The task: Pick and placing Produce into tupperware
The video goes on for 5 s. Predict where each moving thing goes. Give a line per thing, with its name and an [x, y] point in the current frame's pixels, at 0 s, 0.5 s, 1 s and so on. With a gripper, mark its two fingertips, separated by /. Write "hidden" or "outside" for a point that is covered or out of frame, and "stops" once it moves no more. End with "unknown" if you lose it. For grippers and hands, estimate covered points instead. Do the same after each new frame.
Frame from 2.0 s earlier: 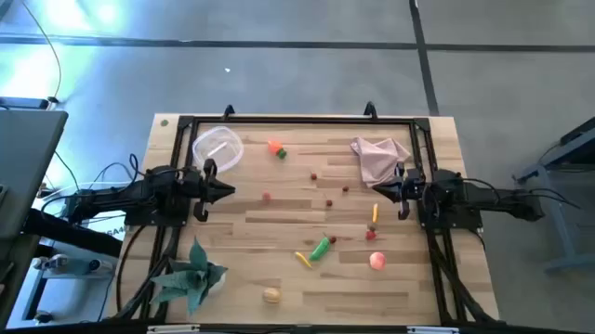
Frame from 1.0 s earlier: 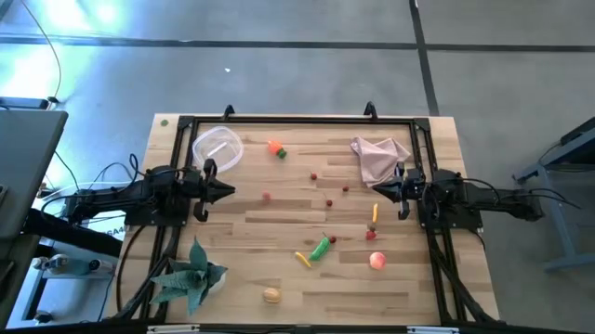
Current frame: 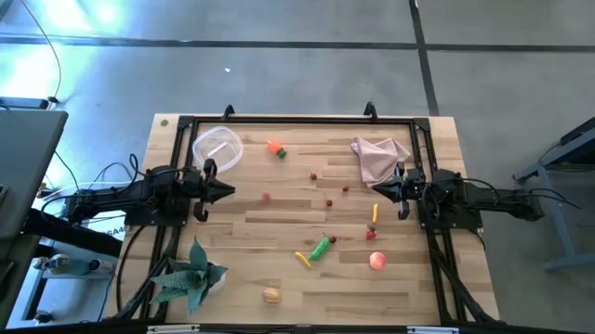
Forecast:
robot's left gripper: [236, 191]/[236, 192] [236, 191]/[236, 192] [236, 191]/[236, 192] [236, 191]/[236, 192] [236, 190]/[236, 192] [236, 185]/[235, 186] [207, 167]/[207, 168] [229, 119]/[229, 120] [244, 126]/[245, 126] [241, 138]/[243, 138] [231, 147]/[232, 148]
robot's right gripper: [372, 188]/[372, 188] [372, 188]/[372, 188] [372, 188]/[372, 188] [372, 188]/[372, 188] [372, 186]/[372, 185] [376, 177]/[376, 177] [386, 168]/[386, 168] [385, 169]/[385, 169] [380, 173]/[380, 173] [376, 176]/[376, 176] [374, 181]/[374, 181]

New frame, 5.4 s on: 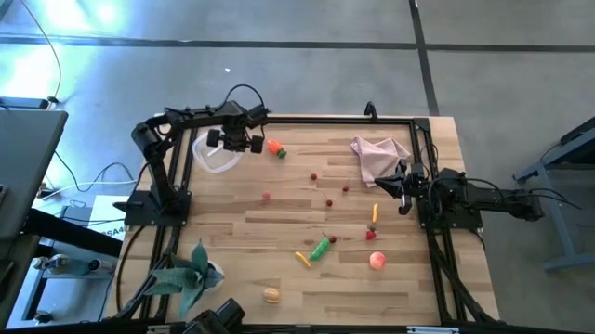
clear plastic container: [218, 149] [233, 160] [248, 171] [266, 186] [279, 202] [283, 207] [283, 205] [284, 202] stops
pink toy raspberry: [266, 197] [266, 197] [266, 197] [274, 211] [278, 225] [280, 232] stops
robot's left gripper: [234, 152]/[235, 152] [244, 160]/[245, 161] [261, 183]/[262, 183] [285, 201]/[285, 202] [294, 219]/[294, 220] [302, 206]/[303, 206] [298, 188]/[298, 189] [299, 192]/[300, 192] [299, 189]/[299, 190] [261, 163]/[261, 164] [254, 173]/[254, 174]

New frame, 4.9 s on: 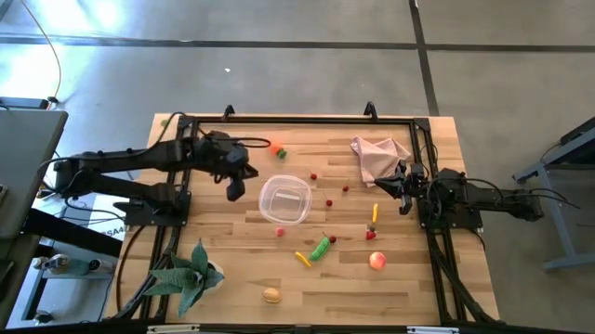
robot's left gripper: [258, 174]/[258, 175] [244, 183]/[244, 184] [244, 178]/[244, 179] [268, 137]/[269, 137] [266, 141]/[267, 141] [267, 143]/[268, 144] [267, 142]/[268, 143] [273, 139]/[274, 139] [267, 137]/[268, 137] [276, 144]/[277, 143] [279, 148]/[280, 148]

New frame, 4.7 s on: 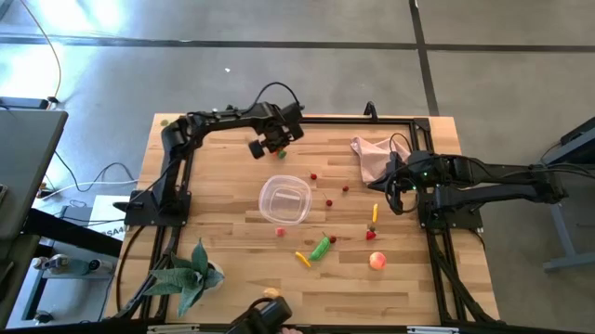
orange toy carrot: [277, 148] [277, 148] [277, 148] [277, 148] [277, 148] [276, 148] [275, 148] [275, 148] [272, 145] [282, 167] [285, 188]
robot's left gripper: [279, 149]/[280, 149] [278, 148]/[279, 147] [272, 147]/[279, 143] [271, 152]/[282, 146] [271, 154]/[281, 147] [272, 152]/[279, 148] [271, 152]/[278, 147] [271, 151]/[278, 147] [267, 149]/[275, 146] [273, 168]/[283, 167] [277, 186]/[286, 187]

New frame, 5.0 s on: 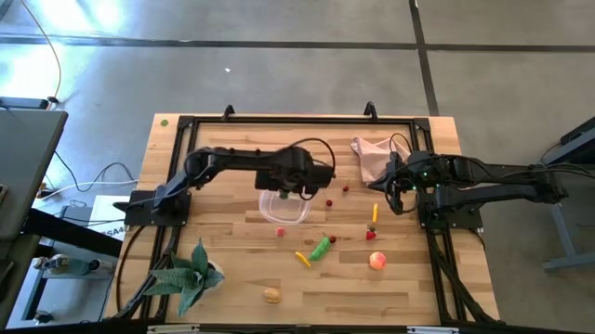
robot's left gripper: [277, 186]/[286, 187] [278, 194]/[287, 196] [284, 195]/[293, 196] [285, 196]/[293, 197] [282, 195]/[295, 197] [281, 190]/[297, 193] [289, 187]/[297, 200] [301, 186]/[304, 198] [303, 183]/[305, 193] [270, 200]/[276, 208] [270, 222]/[277, 228]

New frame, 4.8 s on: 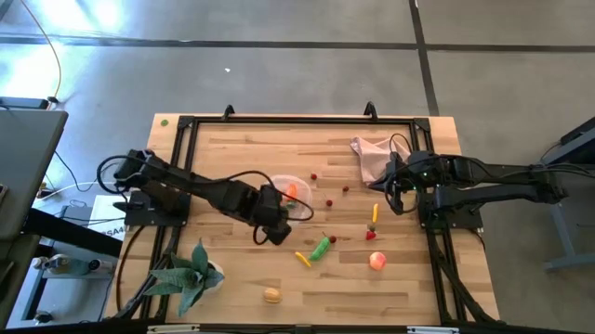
robot's left gripper: [267, 215]/[274, 222] [275, 228]/[282, 234] [279, 234]/[287, 238] [277, 233]/[285, 236] [277, 230]/[285, 233] [278, 230]/[286, 233] [278, 229]/[290, 235] [282, 229]/[293, 234] stops

